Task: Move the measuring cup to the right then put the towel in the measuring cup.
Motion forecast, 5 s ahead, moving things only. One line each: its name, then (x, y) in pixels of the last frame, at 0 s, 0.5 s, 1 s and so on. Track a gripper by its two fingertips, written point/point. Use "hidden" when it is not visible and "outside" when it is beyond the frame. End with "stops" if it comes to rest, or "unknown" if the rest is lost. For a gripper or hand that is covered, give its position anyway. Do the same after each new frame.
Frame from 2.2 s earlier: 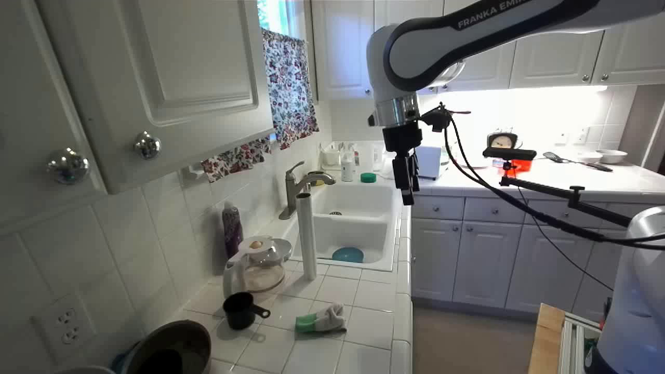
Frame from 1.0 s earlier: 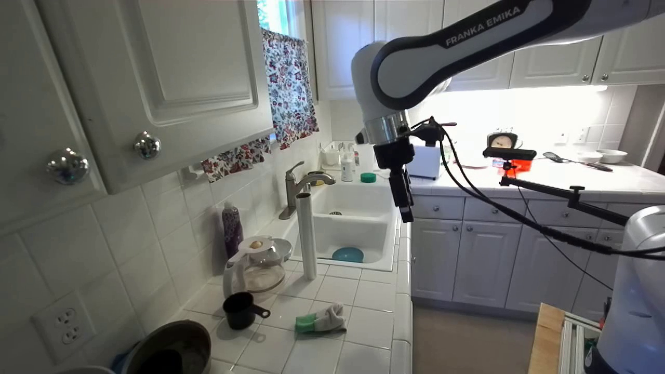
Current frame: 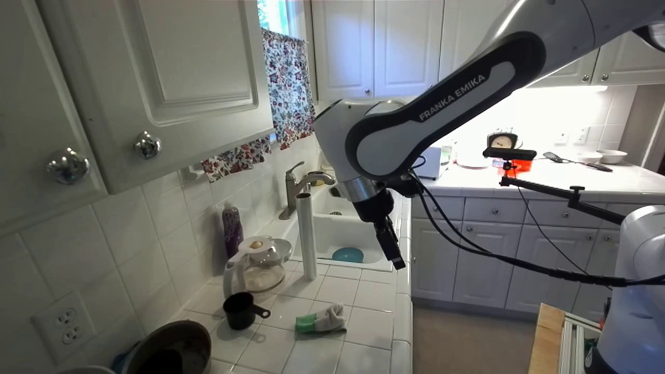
black measuring cup: (242, 311) (242, 311) (242, 311) (242, 311) (242, 311) (242, 311) (242, 311) (242, 311) (243, 307) (243, 310) (280, 288)
gripper: (394, 242)/(400, 265) (379, 265)/(386, 294) (374, 277)/(379, 308) (352, 277)/(353, 308) (315, 286)/(312, 317) (284, 296)/(276, 327) (270, 294)/(256, 324) (266, 298)/(252, 323) (259, 299)/(253, 308) (258, 302)/(253, 309) (295, 281)/(291, 288)

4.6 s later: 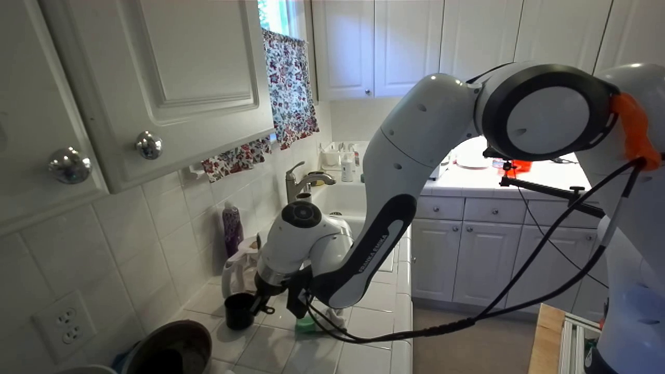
black measuring cup: (243, 311) (289, 283) (321, 274) (350, 260) (360, 254) (357, 256) (346, 265) (340, 271) stops
gripper: (259, 305)/(255, 312) (305, 271)/(301, 278) (332, 270)/(329, 278) (366, 256)/(360, 262) (376, 248)/(370, 253) (368, 255)/(362, 260) (356, 265)/(351, 269) (351, 267)/(342, 275) (353, 267)/(335, 289) (348, 283)/(338, 313) (339, 298)/(341, 328)

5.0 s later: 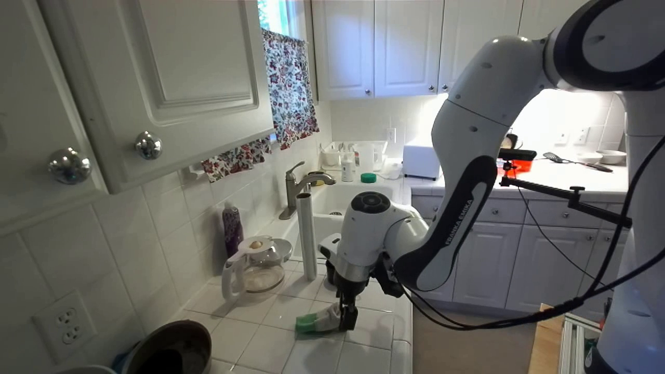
green and white towel: (322, 321) (322, 324) (321, 303) (337, 268) (358, 249) (373, 241) (383, 235) (383, 232) (375, 229) (358, 238) (346, 248)
gripper: (339, 298)/(341, 328) (332, 323)/(339, 337) (333, 299)/(335, 303) (349, 263)/(349, 268) (380, 242)/(379, 247) (387, 243)/(386, 247) (395, 229)/(395, 233) (394, 229)/(395, 233) (385, 221)/(386, 225) (369, 228)/(370, 231) (358, 235)/(359, 238)

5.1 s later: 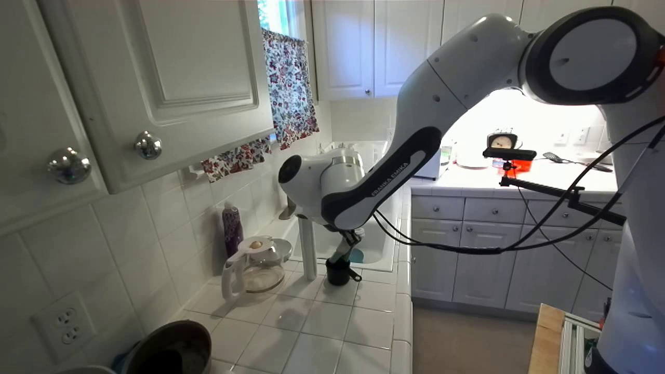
black measuring cup: (340, 271) (335, 273) (331, 274) (328, 275) (328, 276) (329, 277) (329, 278) (328, 278) (324, 276) stops
green and white towel: (343, 250) (338, 256) (334, 261) (331, 265) (332, 267) (332, 264) (332, 260) (333, 266) (331, 267) stops
gripper: (355, 237)/(357, 240) (348, 244)/(350, 247) (346, 252)/(348, 255) (338, 261)/(340, 264) (341, 264)/(342, 267) (342, 261)/(343, 265) (342, 251)/(343, 254) (345, 265)/(346, 268) (339, 265)/(340, 268) (336, 260)/(338, 268) (334, 259)/(335, 262)

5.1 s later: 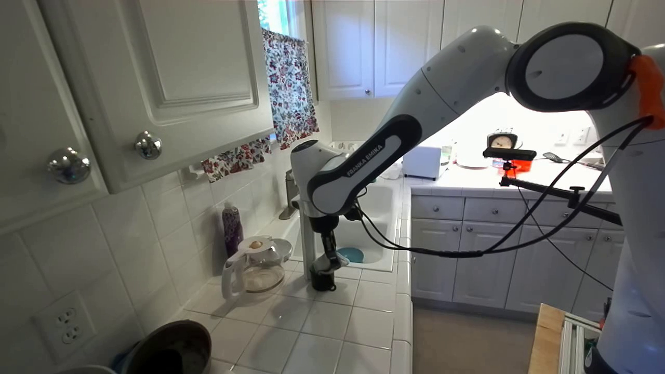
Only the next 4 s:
black measuring cup: (322, 276) (320, 276) (312, 277) stops
green and white towel: (328, 263) (323, 262) (312, 265) (310, 268) (310, 271) stops
long white roll: (306, 237) (306, 237) (304, 236) (315, 241) (329, 246) (341, 254) stops
gripper: (334, 259)/(335, 262) (329, 255)/(330, 258) (320, 262)/(320, 265) (319, 267)/(319, 270) (314, 270)/(314, 273) (311, 282)/(311, 284) (308, 274)/(309, 284) (319, 267)/(319, 272) (333, 254)/(334, 265)

